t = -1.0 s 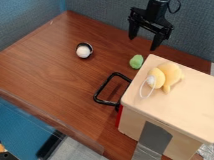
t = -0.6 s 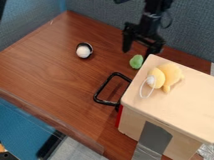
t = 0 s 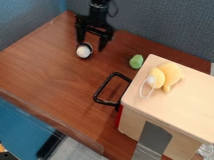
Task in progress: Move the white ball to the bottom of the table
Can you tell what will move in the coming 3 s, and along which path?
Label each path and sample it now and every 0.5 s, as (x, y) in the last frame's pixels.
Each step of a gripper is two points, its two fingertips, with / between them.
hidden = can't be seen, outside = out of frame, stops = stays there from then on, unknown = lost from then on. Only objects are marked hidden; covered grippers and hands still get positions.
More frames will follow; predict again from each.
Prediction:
black and white plush ball: (84, 50) (84, 51) (81, 52) (84, 53) (78, 65) (68, 81) (63, 88)
black robot gripper: (80, 43)/(100, 51) (73, 41)/(92, 49) (72, 50)/(88, 56) (76, 54)/(91, 59) (70, 66)/(86, 71) (60, 81)/(76, 87) (54, 85)/(74, 91)

